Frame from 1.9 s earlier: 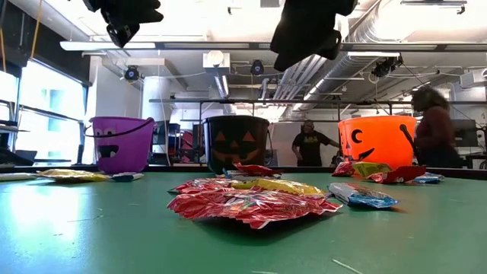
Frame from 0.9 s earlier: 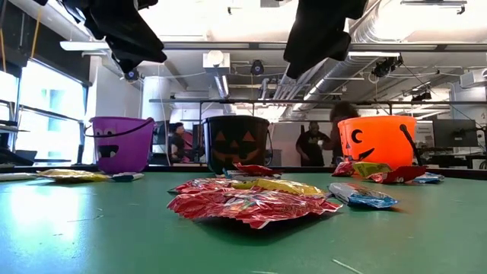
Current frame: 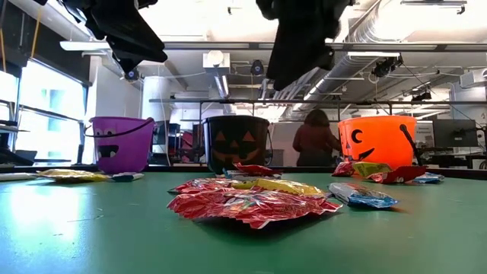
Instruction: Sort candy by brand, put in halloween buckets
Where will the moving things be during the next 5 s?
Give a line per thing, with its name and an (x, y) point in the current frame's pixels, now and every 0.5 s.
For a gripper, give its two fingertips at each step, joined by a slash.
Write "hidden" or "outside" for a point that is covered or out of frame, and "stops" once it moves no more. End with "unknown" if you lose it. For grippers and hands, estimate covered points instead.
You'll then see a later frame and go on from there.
yellow candy packet: (371, 169) (371, 169) (371, 169) (371, 169) (371, 169) (371, 169) (371, 169) (371, 169) (375, 171) (339, 140) (257, 78)
robot's left gripper: (164, 59)/(162, 51) (171, 63)/(171, 55) (182, 77)/(185, 71) (184, 84)/(189, 78) (184, 85)/(189, 79) (185, 84)/(189, 77) (178, 94)/(182, 88) stops
robot's right gripper: (270, 82)/(276, 91) (270, 111)/(272, 113) (269, 106)/(270, 106) (276, 102)/(278, 103) (270, 109)/(282, 116) (267, 105)/(273, 111) (307, 104)/(312, 112) (360, 154)/(365, 154) (367, 173)/(368, 171) (337, 140)/(337, 140) (252, 70)/(252, 70)

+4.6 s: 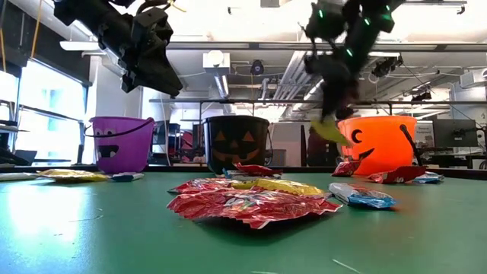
yellow candy packet: (330, 132) (253, 84) (236, 107) (237, 119) hidden hidden hidden hidden hidden hidden hidden
robot's left gripper: (178, 94)/(181, 89) (178, 94)/(181, 90) (179, 94)/(181, 90) (179, 94)/(181, 90) (179, 94)/(181, 90) (179, 94)/(181, 90) (178, 94)/(181, 89) (162, 103)/(164, 98) (96, 121)/(94, 116) (80, 137)/(83, 132) (58, 167)/(72, 169)
robot's right gripper: (319, 122)/(319, 122) (241, 70)/(241, 70) (232, 101)/(232, 101) (235, 112)/(237, 113) (237, 105)/(244, 107) (243, 88)/(243, 88) (267, 73)/(267, 73) (291, 74)/(291, 74) stops

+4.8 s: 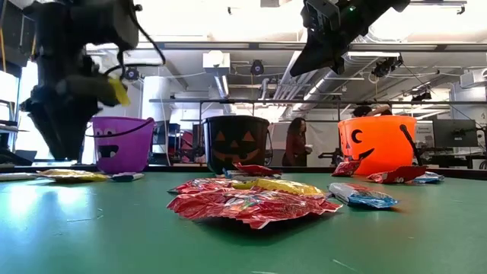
yellow candy packet: (73, 176) (71, 176) (69, 175) (114, 144) (176, 103) (219, 96) (241, 108) (243, 119) hidden hidden hidden
robot's left gripper: (61, 160)/(72, 161) (47, 177)/(58, 182) (39, 184)/(39, 184) (102, 137)/(102, 137) (178, 90)/(178, 90) (217, 90)/(217, 90) (239, 107)/(239, 107) (238, 112)/(240, 111) (245, 90)/(246, 89) (261, 63)/(261, 63) (245, 53)/(245, 53)
robot's right gripper: (291, 75)/(291, 75) (291, 75)/(291, 75) (291, 75)/(291, 75) (290, 73)/(290, 73) (290, 73)/(290, 73) (290, 74)/(290, 74) (290, 75)/(290, 75) (290, 75)/(290, 75) (292, 76)/(292, 76) (300, 79)/(300, 79) (317, 113)/(317, 113)

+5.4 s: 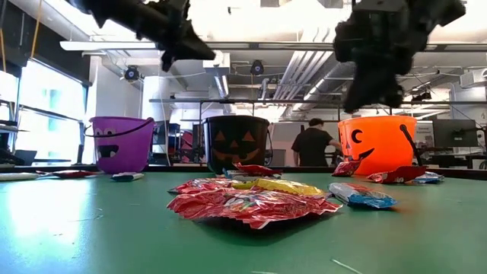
yellow candy packet: (280, 187) (280, 187) (280, 187) (281, 185) (290, 186) (291, 188) (287, 186) (279, 177) (263, 145) (252, 123) (243, 104)
robot's left gripper: (215, 58)/(215, 58) (201, 69)/(201, 69) (197, 76)/(197, 75) (194, 79)/(194, 79) (191, 83)/(191, 83) (188, 87)/(188, 87) (184, 92)/(184, 92) (182, 94)/(182, 94) (182, 89)/(182, 89) (172, 73)/(172, 73) (170, 76)/(170, 76)
robot's right gripper: (347, 112)/(347, 113) (321, 84)/(324, 108) (250, 152)/(263, 164) (262, 162)/(274, 169) (268, 188)/(272, 191) (269, 172)/(270, 174) (268, 186)/(274, 187) (266, 197)/(267, 197) (252, 147)/(252, 147) (235, 87)/(235, 87) (237, 112)/(237, 112)

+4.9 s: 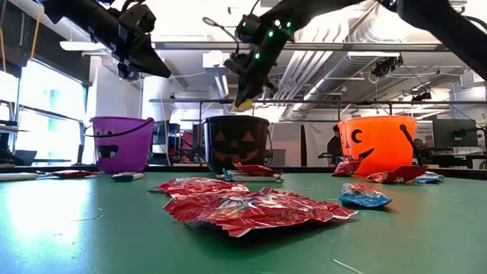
yellow candy packet: hidden hidden hidden hidden hidden hidden hidden hidden (243, 142) (240, 115) hidden
red candy packet: (256, 170) (256, 170) (256, 170) (256, 170) (256, 170) (256, 170) (256, 170) (263, 171) (271, 172) stops
robot's right gripper: (238, 106)/(238, 106) (236, 126)/(238, 127) (238, 103)/(245, 106) (232, 83)/(232, 83) (218, 96)/(218, 96) (239, 116)/(240, 117) (235, 157)/(248, 162) (240, 177)/(251, 180) (249, 168)/(250, 168) (234, 101)/(234, 101) (239, 111)/(239, 111)

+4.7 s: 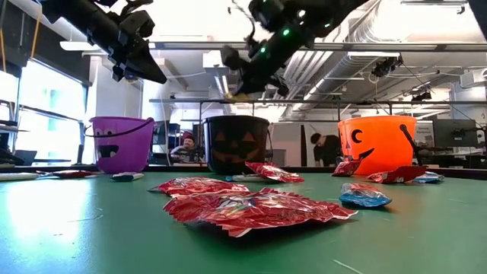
robot's left gripper: (166, 82)/(166, 82) (166, 82)/(166, 82) (166, 82)/(166, 82) (166, 82)/(166, 82) (166, 77)/(166, 77) (163, 76)/(163, 76) (119, 54)/(119, 54) outside outside outside outside
robot's right gripper: (234, 96)/(234, 96) (238, 121)/(238, 121) (236, 139)/(238, 139) (229, 100)/(235, 101) (213, 111)/(213, 111) (247, 100)/(247, 100) (308, 86)/(308, 86) (319, 97)/(319, 97) stops

